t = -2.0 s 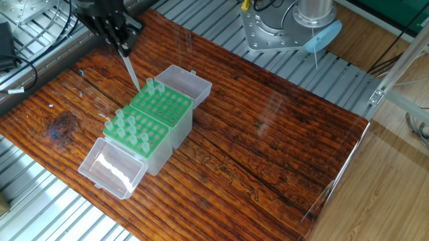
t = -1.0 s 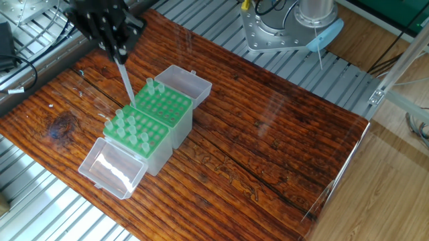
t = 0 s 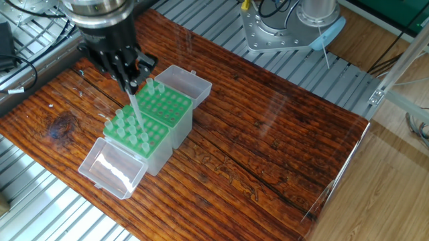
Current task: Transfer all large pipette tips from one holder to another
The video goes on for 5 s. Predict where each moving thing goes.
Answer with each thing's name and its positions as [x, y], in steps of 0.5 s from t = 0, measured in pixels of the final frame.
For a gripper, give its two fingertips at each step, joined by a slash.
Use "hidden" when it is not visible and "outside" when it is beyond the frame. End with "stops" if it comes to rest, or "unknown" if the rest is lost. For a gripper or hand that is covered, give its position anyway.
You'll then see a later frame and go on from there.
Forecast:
clear pipette tip: [135, 109] [137, 112] [136, 110] [135, 108] [134, 107] [135, 108] [135, 110] [136, 111] [137, 114] [141, 125] [146, 136]
gripper: [136, 87]/[129, 85] [137, 91]/[131, 89] [136, 87]/[130, 85] [135, 85]/[129, 83] [134, 86]/[128, 84] [134, 87]/[129, 85] [134, 89]/[129, 87] [135, 90]/[129, 88] [136, 91]/[130, 89] [140, 92]/[131, 89] [143, 95]/[128, 90]

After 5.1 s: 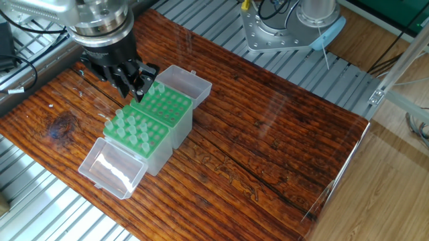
gripper: [142, 95]/[127, 90] [145, 87]/[131, 83] [146, 86]/[133, 82] [147, 90]/[134, 86] [148, 93]/[137, 89] [151, 97]/[140, 92] [155, 95]/[144, 91] [158, 92]/[147, 88] [156, 92]/[149, 88] stops

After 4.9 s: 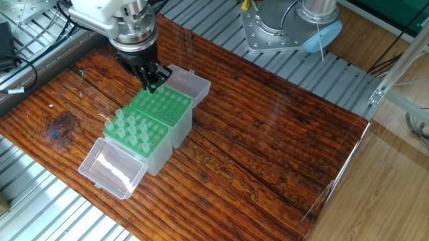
clear pipette tip: [153, 101] [153, 98] [151, 94] [152, 90] [151, 85] [148, 78] [145, 67] [143, 59] [134, 66] [135, 77] [147, 92]
gripper: [154, 90]/[148, 87] [153, 86]/[147, 83] [151, 81]/[145, 79] [153, 77]/[147, 74] [152, 71]/[145, 69] [147, 63]/[141, 60] [143, 50]/[137, 48] [141, 40]/[135, 37] [136, 41]/[129, 39] [136, 53]/[128, 51] [150, 69]/[142, 68]

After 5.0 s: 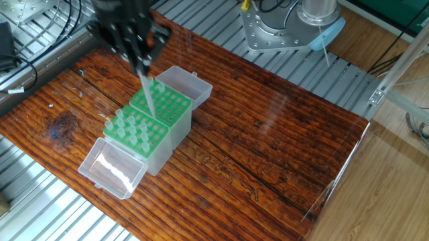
clear pipette tip: [147, 92] [159, 104] [158, 106] [158, 105] [158, 104] [158, 104] [156, 107] [156, 108] [157, 111] [159, 122] [162, 133]
gripper: [149, 69]/[142, 67] [163, 83]/[155, 81] [162, 87]/[155, 86] [158, 85]/[152, 84] [161, 84]/[155, 83] [161, 85]/[155, 83] [159, 86]/[153, 85] [160, 88]/[153, 86] [161, 89]/[154, 88] [159, 91]/[151, 90] [164, 90]/[152, 88]

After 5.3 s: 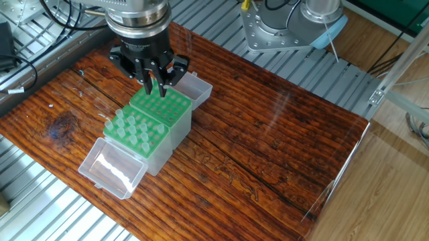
gripper: [166, 90]/[151, 87] [165, 88]/[151, 85] [159, 80]/[145, 78] [161, 76]/[149, 74] [168, 76]/[156, 74] [167, 83]/[154, 81] [168, 86]/[155, 83] [168, 88]/[156, 86] stops

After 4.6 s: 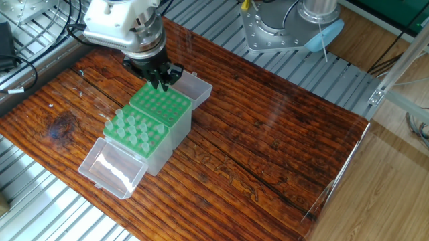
clear pipette tip: [164, 99] [164, 99] [164, 99] [163, 96] [162, 94] [161, 89] [160, 84] [159, 80] [156, 73] [154, 67] [153, 64]
gripper: [167, 87]/[158, 85] [166, 87]/[158, 85] [165, 87]/[159, 85] [165, 85]/[159, 83] [163, 80]/[156, 78] [163, 76]/[156, 75] [163, 71]/[156, 69] [160, 64]/[153, 62] [158, 57]/[150, 56] [154, 51]/[146, 49] [152, 43]/[144, 41]

